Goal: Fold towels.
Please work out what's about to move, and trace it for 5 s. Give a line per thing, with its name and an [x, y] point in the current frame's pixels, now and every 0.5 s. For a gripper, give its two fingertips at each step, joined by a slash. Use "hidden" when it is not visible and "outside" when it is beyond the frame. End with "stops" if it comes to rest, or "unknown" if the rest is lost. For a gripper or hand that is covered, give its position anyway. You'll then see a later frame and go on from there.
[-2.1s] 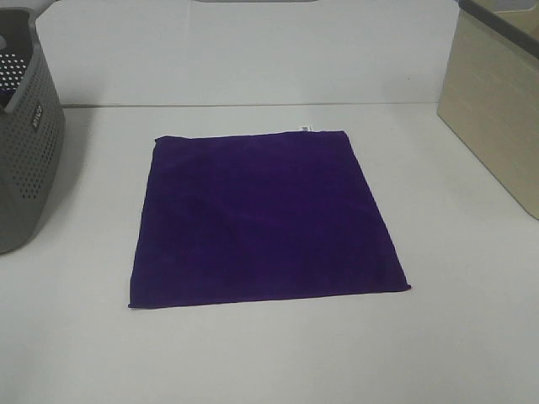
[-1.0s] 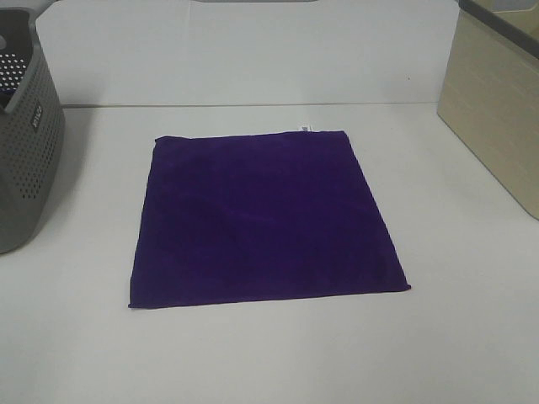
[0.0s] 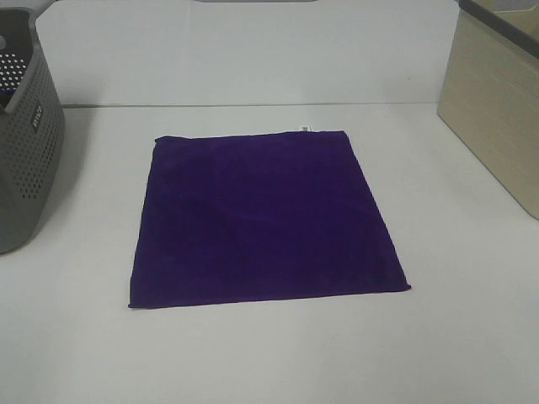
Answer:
left gripper: outside outside outside outside outside [101, 232]/[40, 261] [144, 254]/[82, 274] [146, 261]/[83, 281] [145, 262]/[84, 281] [166, 265]/[106, 285] [202, 274]/[145, 291]
right gripper: outside outside outside outside outside [403, 197]/[458, 222] [409, 220]/[458, 246] [408, 220]/[458, 247] [401, 225]/[451, 256] [376, 234]/[420, 264] [340, 250]/[378, 266]

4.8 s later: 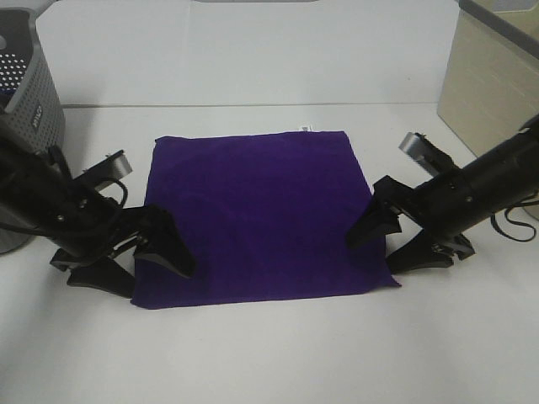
purple towel: [262, 220] [259, 219] [259, 217] [260, 208] [261, 181] [262, 177] [263, 173] [263, 177] [263, 178] [263, 178] [272, 178]
left gripper: [192, 270]/[134, 291] [213, 281]/[161, 290] [186, 288]/[179, 291] [174, 271]/[167, 275] [184, 183]/[178, 187] [191, 170]/[184, 172] [198, 156]/[191, 157] [210, 160]/[172, 155] [188, 146]/[134, 146] [185, 166]/[133, 177] [233, 174]/[173, 179]
right gripper: [349, 242]/[390, 266] [329, 262]/[361, 267] [342, 269]/[348, 271] [350, 244]/[356, 247] [350, 156]/[356, 160] [343, 146]/[349, 149] [336, 136]/[343, 138] [320, 147]/[354, 150] [320, 127]/[371, 132] [323, 112]/[379, 119] [322, 109]/[377, 119]

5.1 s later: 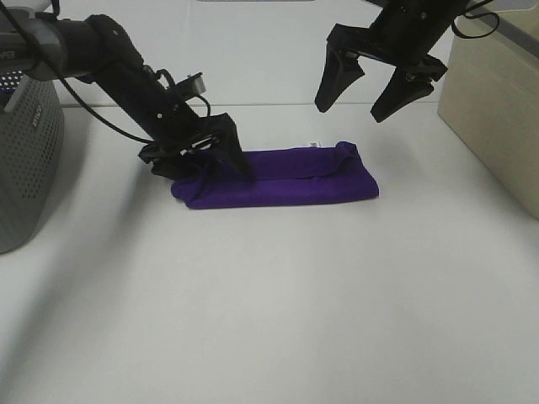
purple towel: [275, 178] [285, 175] [241, 147] [245, 149] [253, 151] [263, 155] [268, 157] [268, 157] [273, 156] [308, 156] [309, 156]
left gripper: [249, 175]/[186, 178] [220, 180]/[213, 181] [189, 112]/[182, 114] [240, 123]/[234, 125] [243, 104]/[225, 107] [220, 70]/[184, 75] [194, 62]/[147, 65] [167, 76]/[114, 73] [163, 79]/[111, 74] [159, 82]/[107, 76] [160, 89]/[108, 83]
right gripper: [321, 109]/[376, 120] [320, 109]/[376, 119] [321, 108]/[376, 117] [328, 64]/[387, 76] [324, 46]/[379, 55] [313, 40]/[362, 44] [286, 71]/[318, 73] [248, 133]/[255, 136] [266, 168]/[273, 172] [313, 151]/[319, 154] [331, 142]/[338, 145]

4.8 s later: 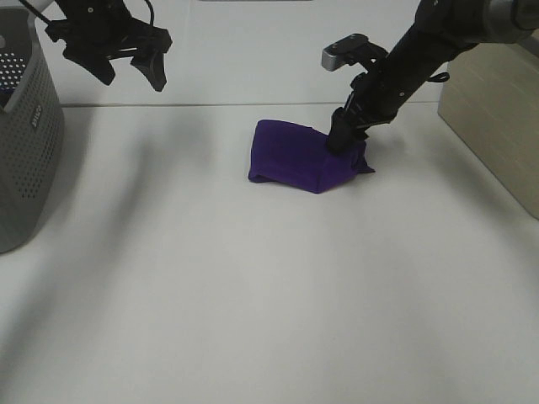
purple towel: [308, 156] [311, 157] [312, 157] [317, 158] [328, 159] stops
left gripper: [160, 89]/[109, 83] [159, 90]/[108, 83] [158, 90]/[108, 83] [158, 90]/[108, 83] [158, 90]/[108, 83] [138, 66]/[80, 54] [111, 44]/[51, 28] [31, 33]/[8, 19] outside outside outside
right gripper: [330, 147]/[337, 151] [333, 133]/[339, 137] [291, 136]/[297, 139] [324, 160]/[331, 164] [339, 162]/[345, 166] [426, 88]/[432, 90] [502, 24]/[508, 25] outside outside outside outside

